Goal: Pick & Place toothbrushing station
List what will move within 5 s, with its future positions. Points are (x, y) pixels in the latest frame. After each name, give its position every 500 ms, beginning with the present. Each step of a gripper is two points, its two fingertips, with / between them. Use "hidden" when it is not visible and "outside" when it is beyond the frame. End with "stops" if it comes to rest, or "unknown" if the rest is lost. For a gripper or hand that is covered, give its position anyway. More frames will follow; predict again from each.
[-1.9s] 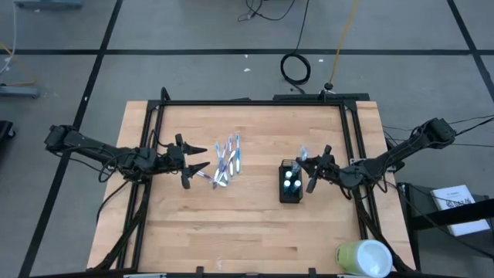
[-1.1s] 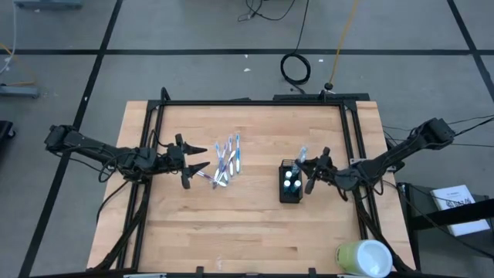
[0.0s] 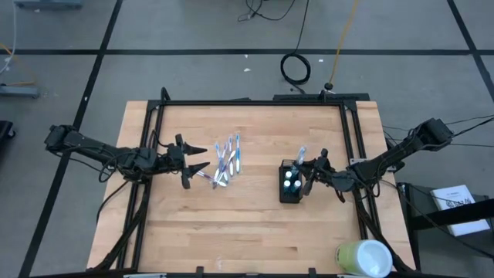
robot's left gripper: (208, 150)/(210, 163) (208, 150)/(210, 163) (208, 151)/(210, 163) (208, 151)/(210, 163) (208, 151)/(210, 163) (208, 151)/(210, 163) (208, 151)/(210, 163) (208, 149)/(212, 160) (212, 146)/(219, 153) (211, 146)/(220, 150) (201, 146)/(210, 151)
robot's right gripper: (293, 163)/(294, 162) (293, 165)/(295, 160) (296, 162)/(300, 154) (299, 157)/(303, 150) (300, 156)/(303, 149) (299, 157)/(299, 156) (299, 156)/(299, 156) (305, 158)/(306, 155) (300, 168)/(301, 159) (297, 165)/(299, 156) (296, 165)/(298, 157)

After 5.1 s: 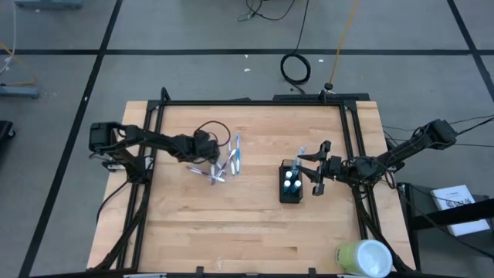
blue toothbrush: (215, 158) (211, 155) hidden hidden (213, 157) (215, 158) (215, 158) (215, 159) (218, 157) (226, 157) (240, 164)
purple toothbrush: (206, 174) (201, 174) (198, 179) (196, 180) stops
purple toothbrush: (214, 165) (211, 164) (222, 179) stops
purple toothbrush: (224, 167) (222, 165) (230, 175) stops
robot's left gripper: (197, 145)/(206, 150) (202, 144)/(210, 149) (212, 158)/(220, 165) (187, 149)/(197, 154) (190, 145)/(200, 148) (216, 142)/(224, 147) (207, 154)/(216, 158) (209, 157)/(218, 161) (213, 159)/(214, 160) (212, 152)/(213, 152) (235, 152)/(236, 152)

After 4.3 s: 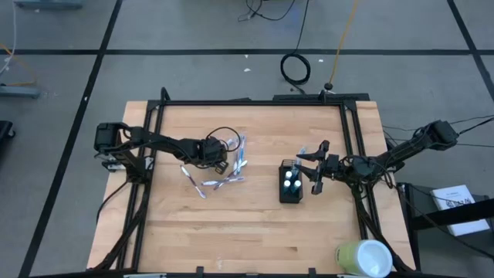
blue toothbrush: (221, 154) (234, 161) (248, 169) (259, 175) (262, 174) (261, 174) (260, 174) (271, 168) (288, 162) (295, 160) (296, 159)
robot's left gripper: (212, 157)/(213, 157) (224, 149)/(225, 150) (250, 162)/(251, 164) (258, 175)/(258, 177) (260, 174)/(260, 176) (260, 173)/(260, 175) (260, 173)/(260, 175) (260, 172)/(260, 178) (259, 170)/(260, 182) stops
robot's right gripper: (295, 164)/(297, 156) (295, 165)/(296, 157) (281, 175)/(282, 164) (269, 177)/(271, 165) (266, 177)/(267, 167) (263, 172)/(264, 168) (263, 173)/(263, 172) (272, 164)/(272, 163) (289, 158)/(290, 157) (296, 156)/(296, 156) (295, 160)/(295, 159)

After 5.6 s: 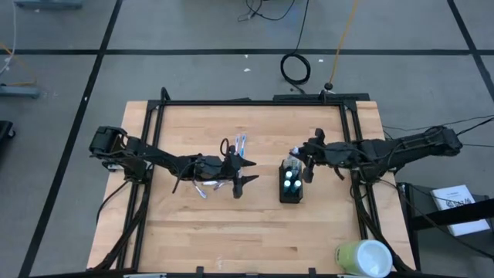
robot's left gripper: (256, 164)/(259, 176) (256, 164)/(258, 176) (255, 165)/(257, 177) (255, 165)/(257, 177) (255, 165)/(257, 177) (255, 165)/(257, 177) (245, 154)/(251, 164) (239, 148)/(246, 155) (239, 150)/(246, 156) (237, 149)/(245, 155) (234, 152)/(242, 158)
robot's right gripper: (290, 152)/(290, 151) (284, 156)/(284, 155) (285, 158)/(286, 157) (287, 162)/(288, 158) (287, 163)/(289, 157) (284, 154)/(286, 147) (280, 165)/(280, 157) (274, 170)/(274, 162) (274, 169)/(274, 162) (275, 173)/(274, 165) (275, 177)/(275, 169)

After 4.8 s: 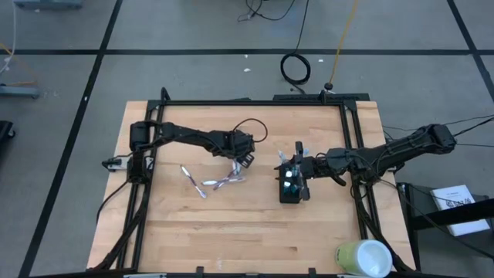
blue toothbrush: (242, 154) (239, 156) (243, 149) (247, 145) (256, 149) (269, 156) (272, 163) (272, 168) stops
purple toothbrush: (223, 181) (220, 183) (214, 183) stops
purple toothbrush: (235, 154) (232, 155) (223, 155) stops
robot's left gripper: (233, 149)/(241, 154) (238, 154)/(242, 158) (242, 148)/(242, 149) (242, 142)/(242, 142) (257, 158)/(257, 158) (269, 150)/(269, 150) (271, 166)/(271, 166) stops
robot's right gripper: (275, 177)/(275, 169) (275, 177)/(275, 169) (275, 176)/(275, 169) (277, 166)/(278, 159) (278, 166)/(279, 159) (281, 173)/(282, 166) (277, 169)/(278, 162) (276, 170)/(277, 162) (271, 171)/(271, 166) (271, 170)/(271, 167) (274, 172)/(274, 170)

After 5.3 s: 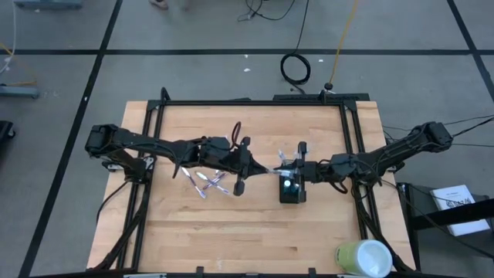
blue toothbrush: (274, 171) (272, 169) (277, 160) (289, 158) stops
robot's left gripper: (268, 170)/(268, 170) (265, 171)/(265, 181) (251, 177)/(247, 196) (246, 167)/(244, 184) (233, 147)/(235, 161) (233, 145)/(235, 159) (233, 145)/(235, 159) (233, 145)/(235, 159) (233, 146)/(235, 159) (222, 142)/(223, 157) (215, 146)/(215, 161)
robot's right gripper: (274, 171)/(274, 171) (275, 165)/(275, 165) (280, 157)/(280, 157) (290, 155)/(290, 155) (293, 153)/(293, 152) (291, 158)/(291, 158) (290, 162)/(290, 161) (288, 163)/(290, 160) (287, 162)/(290, 155) (301, 160)/(301, 151) (307, 168)/(306, 158)

